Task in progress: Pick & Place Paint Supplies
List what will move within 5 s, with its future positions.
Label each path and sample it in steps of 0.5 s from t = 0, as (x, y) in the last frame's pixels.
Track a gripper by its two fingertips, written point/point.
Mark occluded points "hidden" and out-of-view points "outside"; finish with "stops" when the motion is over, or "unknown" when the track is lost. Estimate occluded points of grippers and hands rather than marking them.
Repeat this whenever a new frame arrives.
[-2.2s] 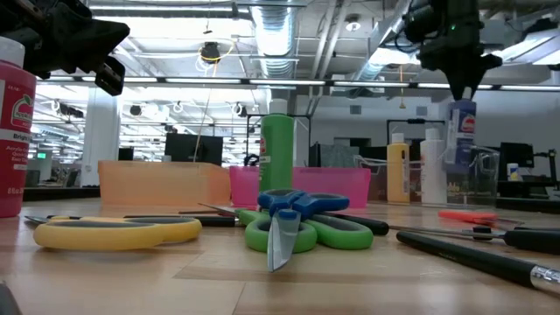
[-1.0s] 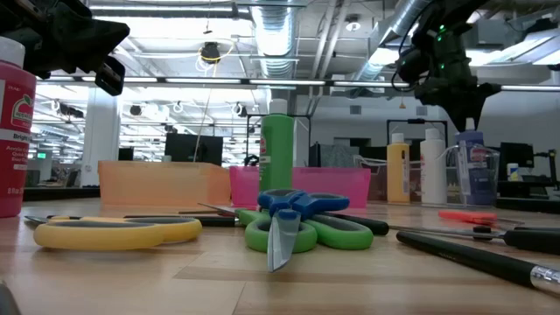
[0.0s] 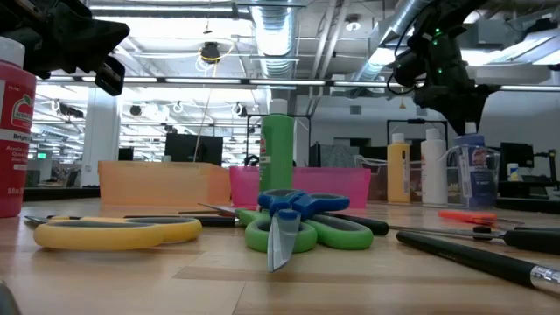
robot's left gripper: (128, 31)/(127, 31) (128, 31)/(127, 31) (128, 31)/(127, 31) (128, 31)/(127, 31) (128, 31)/(127, 31) (129, 32)/(129, 31) (134, 43)/(134, 43) (138, 58)/(138, 58) (140, 53)/(140, 53) (138, 46)/(138, 45) (141, 38)/(141, 38)
robot's right gripper: (463, 134)/(475, 132) (460, 135)/(477, 131) (457, 136)/(473, 131) (396, 95)/(412, 92) (313, 20)/(318, 32) (266, 88)/(273, 97) (256, 98)/(263, 108) (277, 76)/(282, 87) (266, 74)/(271, 84) (267, 75)/(272, 85) (276, 87)/(279, 96)

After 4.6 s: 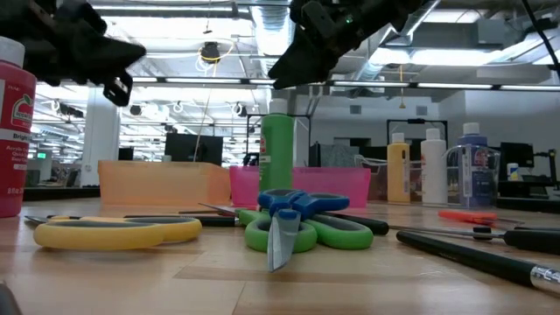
robot's left gripper: (148, 56)/(147, 56) (134, 32)/(134, 32) (144, 55)/(144, 55) (147, 61)/(146, 61) (150, 77)/(150, 77) (143, 43)/(143, 43) (144, 61)/(144, 61) (146, 63)/(146, 63) (146, 62)/(146, 62) (149, 70)/(149, 70) (147, 75)/(147, 75)
robot's right gripper: (269, 78)/(273, 88) (276, 87)/(279, 96) (275, 86)/(279, 95) (275, 88)/(280, 97) (275, 87)/(280, 97) (274, 84)/(278, 95) (273, 83)/(277, 93) (266, 82)/(270, 92) (265, 97)/(269, 104) (268, 102)/(272, 109) (268, 102)/(272, 110)

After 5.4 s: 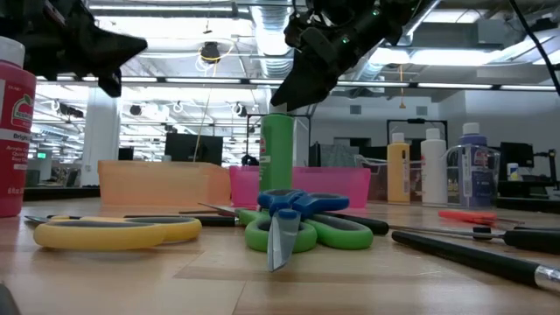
green paint bottle: (277, 157) (277, 157) (277, 157) (277, 157) (277, 148) (293, 112) (341, 78) (370, 113) (386, 142) (383, 158) (381, 165)
robot's right gripper: (271, 105)/(275, 113) (271, 104)/(275, 112) (271, 105)/(275, 112) (272, 107)/(274, 110) (272, 105)/(273, 108) (290, 54)/(290, 61) (344, 33)/(345, 39) (367, 77)/(372, 79) (376, 108)/(381, 110) (376, 125)/(381, 127) (376, 127)/(382, 129)

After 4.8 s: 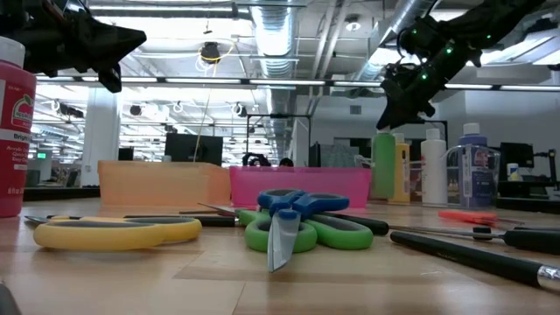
robot's left gripper: (145, 36)/(145, 36) (145, 36)/(145, 36) (145, 36)/(145, 36) (145, 36)/(145, 36) (145, 36)/(145, 36) (145, 36)/(145, 36) (145, 36)/(145, 36) (146, 37)/(146, 37) (146, 37)/(146, 37) (142, 34)/(142, 33) (134, 52)/(134, 52)
robot's right gripper: (376, 127)/(382, 129) (374, 133)/(380, 134) (370, 137)/(378, 139) (362, 101)/(372, 105) (339, 25)/(341, 30) (310, 28)/(311, 29) (282, 37)/(284, 43) (282, 28)/(286, 39) (284, 17)/(285, 31) (286, 21)/(287, 34) (287, 24)/(287, 36)

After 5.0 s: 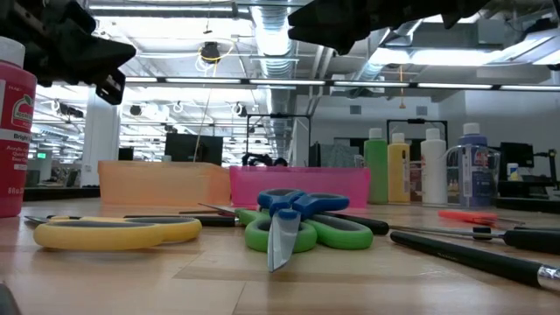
robot's left gripper: (134, 52)/(134, 52) (134, 50)/(134, 50) (135, 50)/(134, 50) (135, 50)/(135, 50) (135, 59)/(135, 59) (137, 60)/(137, 60) (137, 60)/(137, 60) (137, 60)/(137, 59) (143, 34)/(143, 34) (119, 0)/outside outside
robot's right gripper: (287, 24)/(287, 36) (289, 29)/(288, 41) (289, 32)/(289, 43) (289, 32)/(289, 44) (290, 34)/(290, 45) (291, 36)/(290, 47) (291, 36)/(290, 47) (291, 36)/(290, 47) (290, 35)/(290, 47) (294, 44)/(293, 55) (294, 44)/(293, 55)

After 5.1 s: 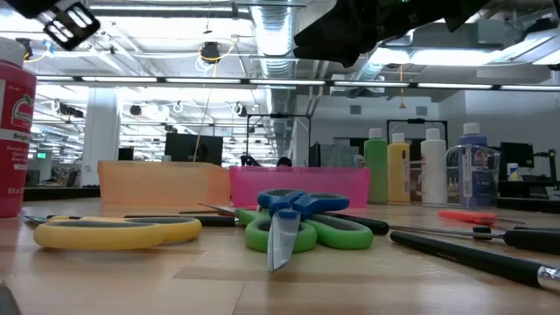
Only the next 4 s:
red paint bottle: (5, 130) (5, 130) (5, 130) (5, 130) (5, 130) (5, 130) (5, 130) (18, 132) (26, 133)
robot's left gripper: outside (11, 37)/(11, 37) outside outside (3, 89)/outside outside outside (39, 132)/(0, 119) (55, 127)/(24, 117)

